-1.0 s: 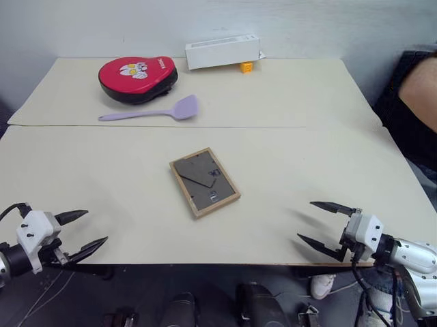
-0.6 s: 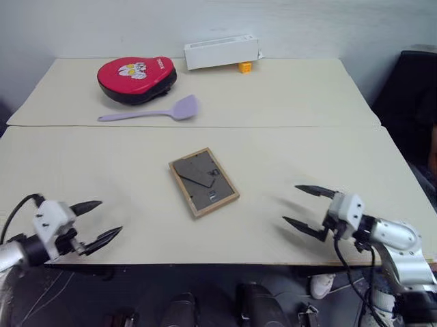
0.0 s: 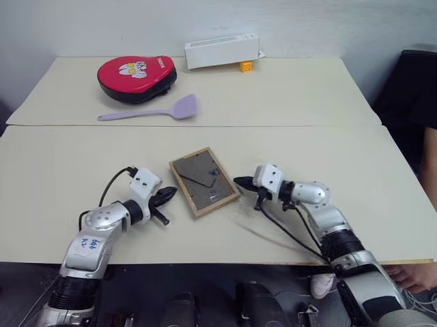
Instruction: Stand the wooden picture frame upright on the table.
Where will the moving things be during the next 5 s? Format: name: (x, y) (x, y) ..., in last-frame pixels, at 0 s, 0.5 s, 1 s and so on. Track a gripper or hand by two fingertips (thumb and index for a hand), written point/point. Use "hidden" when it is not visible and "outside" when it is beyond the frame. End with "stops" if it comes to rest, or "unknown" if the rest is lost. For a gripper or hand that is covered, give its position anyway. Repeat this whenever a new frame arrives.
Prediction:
wooden picture frame: (205, 183) (204, 189) (204, 189) (207, 189) (207, 185) (205, 176) (223, 171) (218, 174) (210, 179) (215, 181) (221, 185)
left gripper: (178, 189)/(177, 191) (180, 189)/(180, 192) (160, 204)/(160, 205) (188, 202)/(179, 208) (203, 194)/(199, 202) (197, 198)/(194, 202) (210, 199)/(205, 198) (205, 199)/(200, 200) (197, 199)/(193, 202) (201, 194)/(197, 199) (208, 188)/(203, 195)
right gripper: (233, 179)/(234, 181) (229, 200)/(230, 202) (245, 203)/(246, 204) (231, 199)/(232, 200) (228, 200)/(229, 202) (255, 191)/(253, 202) (234, 157)/(229, 187) (243, 155)/(237, 189) (262, 153)/(256, 190) (252, 159)/(250, 188) (235, 170)/(236, 184)
human hand: (386, 271)/(395, 285) (375, 273)/(382, 281) (391, 271)/(397, 281) (392, 275)/(403, 294) (391, 279)/(406, 299) (412, 275)/(419, 294) (423, 287)/(430, 305) outside outside outside outside

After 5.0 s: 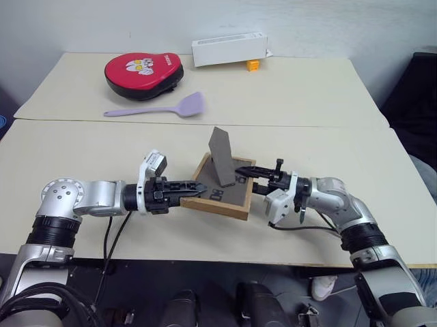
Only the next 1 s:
wooden picture frame: (221, 185) (226, 172) (240, 151)
left gripper: (208, 188)/(203, 195) (160, 164)/(153, 171) (154, 167)/(167, 197)
right gripper: (235, 170)/(236, 184) (244, 161)/(243, 174) (238, 174)/(244, 172)

